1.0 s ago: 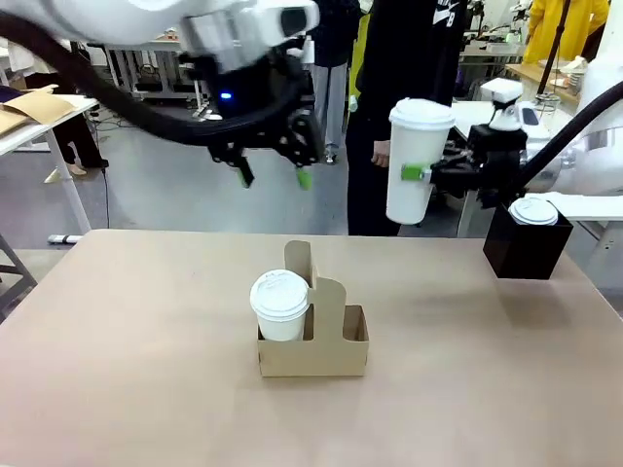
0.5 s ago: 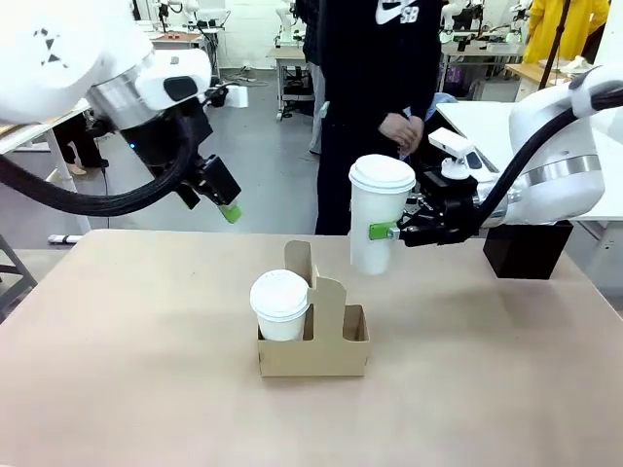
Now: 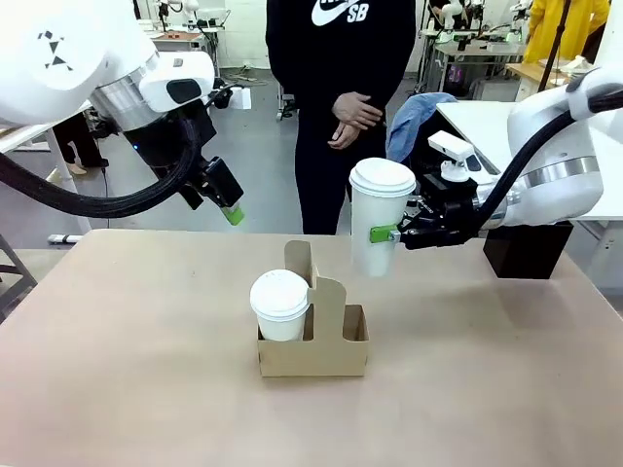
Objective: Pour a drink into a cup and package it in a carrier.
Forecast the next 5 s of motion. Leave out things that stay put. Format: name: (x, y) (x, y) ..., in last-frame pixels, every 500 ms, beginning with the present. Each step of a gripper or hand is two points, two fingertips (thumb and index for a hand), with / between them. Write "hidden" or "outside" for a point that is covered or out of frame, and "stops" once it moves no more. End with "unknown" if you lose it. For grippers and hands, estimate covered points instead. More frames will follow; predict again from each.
white lidded paper cup: (379, 216) (367, 239) (361, 259) (359, 277) (353, 293) (347, 307) (347, 314) stops
hand on the left: (370, 98)/(382, 114) (312, 151)/(312, 162) (284, 188)/(281, 197) (276, 213)/(276, 222) (255, 227)/(253, 233) (251, 226)/(247, 233) (275, 228)/(269, 233) (284, 229)/(278, 233) stops
hand on the right: (334, 137)/(331, 146) (381, 174)/(380, 182) (393, 196)/(393, 204) (381, 208)/(381, 215) (371, 217)/(374, 225) (365, 226)/(371, 233) (380, 229)/(385, 235) (391, 230)/(396, 235) (393, 231)/(398, 235) (390, 229)/(394, 234) (388, 229)/(393, 234)
robot's left gripper: (240, 222)/(205, 206) (194, 233)/(168, 215) (162, 258)/(144, 232) stops
robot's right gripper: (352, 210)/(370, 231) (338, 226)/(362, 253) (325, 253)/(352, 279) (326, 275)/(355, 299) (323, 290)/(350, 313) (318, 306)/(345, 330) (322, 304)/(354, 335) (345, 287)/(373, 318) (407, 262)/(428, 286) (496, 281)/(502, 294) (533, 291)/(530, 304)

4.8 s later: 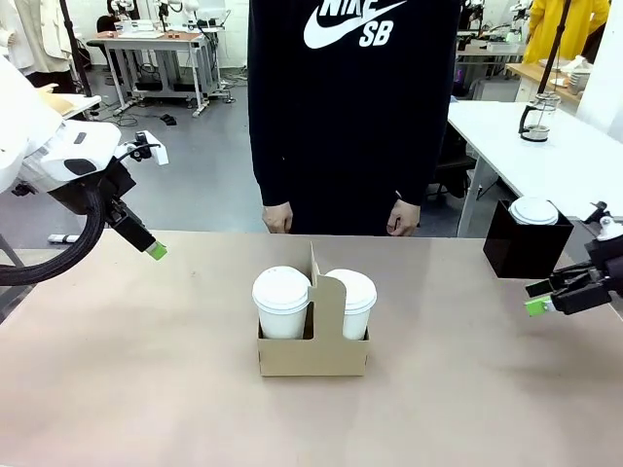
white lidded paper cup: (347, 315) (347, 315) (347, 315) (347, 315) (345, 307) (349, 263) (396, 199) (448, 145) (511, 130) (544, 126) (547, 125)
white lidded paper cup: (282, 313) (282, 313) (282, 313) (282, 313) (282, 304) (299, 255) (383, 200) (469, 149) (542, 128) hidden hidden
brown cardboard cup carrier: (312, 323) (312, 323) (312, 323) (312, 323) (311, 314) (319, 268) (386, 209) (457, 155) (525, 134) (556, 129) (558, 128)
hand on the left: (289, 230)/(283, 233) (289, 230)/(283, 233) (314, 210)/(311, 221) (318, 245)/(305, 258) (322, 261)/(305, 276) (343, 204)/(336, 221) (405, 153)/(401, 166) (472, 109)/(472, 118) (547, 93)/(549, 102) (583, 89)/(591, 96) (524, 127)/(523, 136)
hand on the right: (389, 230)/(394, 233) (386, 229)/(391, 234) (390, 229)/(392, 233) (392, 223)/(393, 230) (391, 217)/(391, 225) (385, 209)/(383, 215) outside outside outside outside outside

